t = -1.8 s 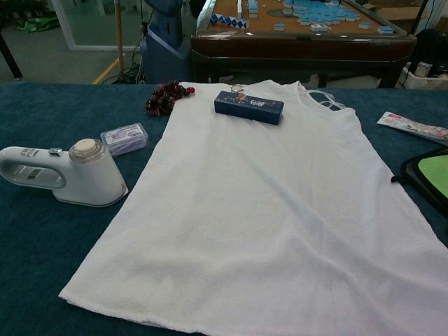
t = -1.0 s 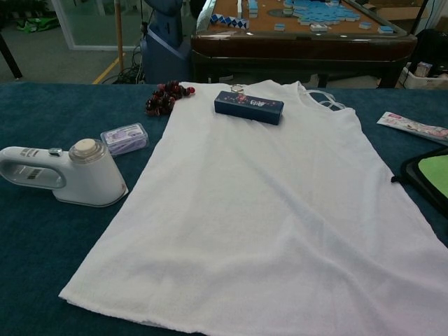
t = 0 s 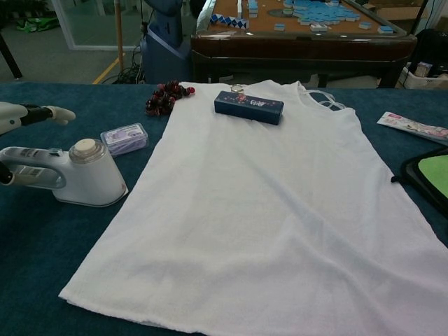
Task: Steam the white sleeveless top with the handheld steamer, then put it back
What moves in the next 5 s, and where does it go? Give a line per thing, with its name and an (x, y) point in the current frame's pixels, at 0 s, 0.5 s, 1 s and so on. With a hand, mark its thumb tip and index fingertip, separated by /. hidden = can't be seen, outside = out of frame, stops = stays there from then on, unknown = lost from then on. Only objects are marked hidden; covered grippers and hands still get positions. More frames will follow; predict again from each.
white handheld steamer: (72, 173) (72, 173) (73, 169) (73, 169) (73, 170) (75, 170) (75, 161) (75, 144) (90, 135) (136, 141) (158, 158)
left robot hand: (35, 179)/(75, 116) (48, 173)/(83, 116) (49, 165)/(81, 114) (53, 167)/(77, 131) (57, 168)/(74, 146) (59, 166)/(74, 151) (58, 157)/(71, 143) (55, 144)/(69, 129) (68, 136)/(82, 119) (116, 142)/(128, 126) (141, 156)/(149, 139)
right robot hand: outside outside outside outside outside outside outside outside (447, 154)/(439, 93) (378, 205)/(328, 171) (373, 236)/(325, 203)

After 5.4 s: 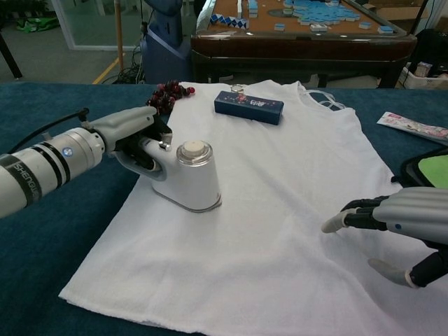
white handheld steamer: (176, 172) (196, 171) (202, 173) (193, 178) (203, 177) (227, 175) (210, 170) (197, 182) (189, 193) (194, 181) (198, 169)
left robot hand: (161, 167)/(167, 150) (182, 167)/(187, 150) (187, 169)/(194, 152) (178, 171)/(185, 155) (188, 172)/(195, 155) (212, 171)/(218, 154) (196, 166)/(202, 149) (181, 176)/(189, 159) (171, 185)/(181, 167) (178, 171)/(187, 153) (183, 162)/(191, 145)
right robot hand: (369, 261)/(323, 229) (370, 270)/(324, 237) (372, 275)/(325, 242) (374, 277)/(327, 244) (378, 279)/(329, 246) (383, 281)/(333, 246) (379, 279)/(330, 245) (380, 282)/(330, 247) (383, 285)/(332, 250) (385, 283)/(334, 248) (385, 282)/(335, 247)

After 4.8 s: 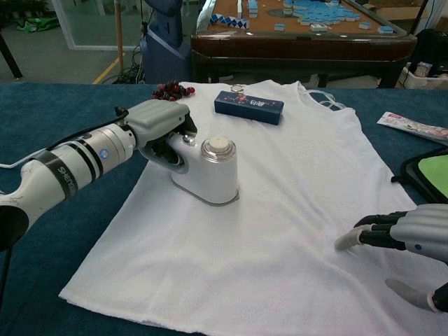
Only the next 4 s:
white handheld steamer: (197, 167) (198, 172) (197, 192) (187, 211) (157, 190) (102, 142) (64, 145) (59, 163) (59, 165)
left robot hand: (183, 159)/(191, 142) (183, 166)/(190, 148) (179, 183)/(188, 167) (167, 200)/(179, 182) (137, 182)/(151, 164) (84, 142)/(97, 125) (46, 144)/(58, 128) (38, 161)/(62, 131) (36, 165)/(76, 116)
right robot hand: (386, 281)/(335, 246) (385, 284)/(334, 249) (385, 287)/(333, 251) (384, 288)/(332, 251) (380, 266)/(329, 211) (391, 204)/(342, 123) (424, 155)/(377, 73) (441, 149)/(395, 68) (445, 148)/(398, 66)

